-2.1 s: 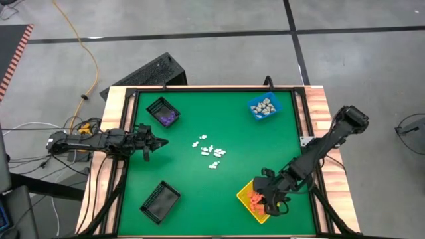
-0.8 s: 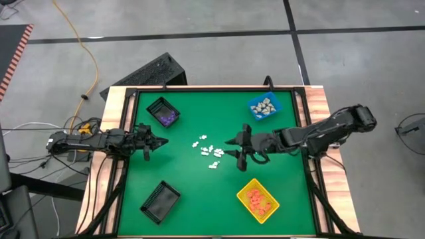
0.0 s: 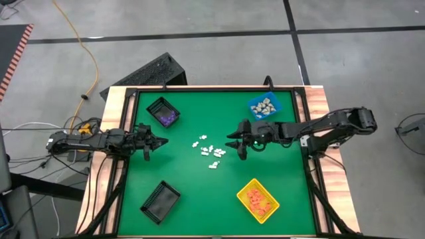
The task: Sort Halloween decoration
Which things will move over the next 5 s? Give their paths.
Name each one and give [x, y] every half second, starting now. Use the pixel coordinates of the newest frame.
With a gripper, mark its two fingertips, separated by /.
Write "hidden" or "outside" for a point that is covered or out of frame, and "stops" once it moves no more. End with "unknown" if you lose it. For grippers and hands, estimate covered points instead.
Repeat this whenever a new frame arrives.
small white ghost figure: [222, 153] [222, 153] [222, 153] [221, 154] [220, 154] [222, 147] [222, 143] [222, 140] [212, 144] [194, 153] [177, 162]
robot's right gripper: [224, 143]/[226, 137] [225, 149]/[227, 142] [221, 155]/[223, 148] [221, 159]/[223, 154] [223, 157]/[223, 155] [223, 148]/[224, 146] [224, 140]/[225, 138] [223, 140]/[224, 138] [220, 139]/[221, 137] [210, 140]/[210, 138] [183, 160]/[183, 158]

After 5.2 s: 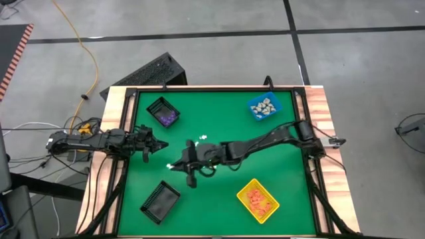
small white ghost figure: [170, 166] [167, 176] [164, 186] [161, 196] [155, 200] stops
robot's right gripper: [172, 167]/[172, 165] [157, 188]/[157, 187] [162, 196]/[162, 193] [164, 197]/[164, 189] [178, 169]/[179, 161] [201, 140]/[202, 132] [208, 132]/[209, 125] [206, 137]/[208, 131] [202, 142]/[204, 136] stops

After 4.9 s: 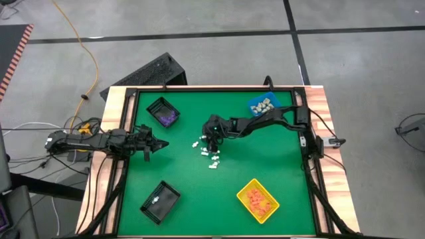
small white ghost figure: [203, 137] [202, 138] [202, 138] [191, 139] [176, 150] [169, 165] [158, 185] [159, 195] [156, 202] [153, 205] [153, 205]
robot's right gripper: [202, 139]/[203, 133] [203, 140]/[204, 136] [204, 139]/[204, 137] [193, 137]/[194, 136] [176, 146]/[176, 144] [174, 163]/[174, 160] [160, 185]/[159, 183] [160, 196]/[159, 194] [164, 199]/[162, 190] [175, 167]/[174, 157] [194, 150]/[191, 142]

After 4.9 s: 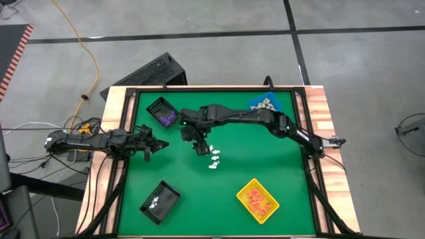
small white ghost figure: hidden [195, 144] [195, 144] [195, 144] [195, 144] [195, 144] [196, 144] [195, 143] [187, 159] [176, 178] [173, 187]
robot's right gripper: [193, 149]/[191, 140] [202, 155]/[200, 148] [211, 135]/[209, 128] [204, 145]/[201, 137] [193, 148]/[191, 140] [195, 147]/[193, 139] [195, 149]/[194, 144] [195, 146]/[195, 144] [183, 163]/[182, 161] [172, 174]/[170, 172] [164, 192]/[162, 190]

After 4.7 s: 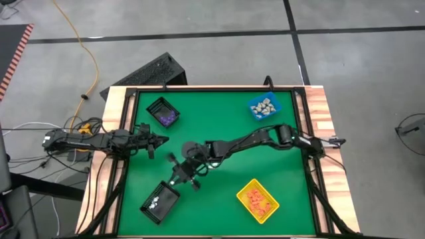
small white ghost figure: [172, 183] [173, 190] [174, 196] [170, 200] stops
robot's right gripper: [169, 184]/[167, 183] [163, 197]/[161, 196] [166, 202]/[162, 197] [168, 177]/[163, 170] [223, 130]/[221, 125] [227, 133]/[227, 129] [214, 148]/[213, 142] [202, 159]/[201, 150] [203, 161]/[203, 153] [204, 157]/[204, 152] [198, 156]/[198, 155]

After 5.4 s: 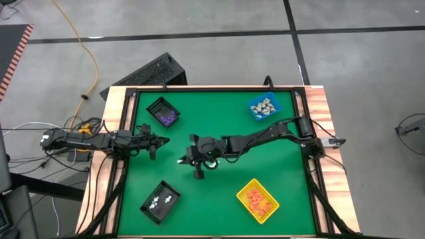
small white ghost figure: [181, 161] [172, 174] [163, 187] [159, 195] [162, 198] stops
robot's right gripper: [180, 161]/[180, 159] [170, 174]/[170, 172] [155, 197]/[154, 195] [157, 199]/[155, 192] [186, 171]/[184, 165] [236, 135]/[236, 129] [240, 140]/[240, 135] [225, 143]/[226, 138] [207, 148]/[208, 139] [204, 152]/[205, 144] [205, 148]/[206, 146]

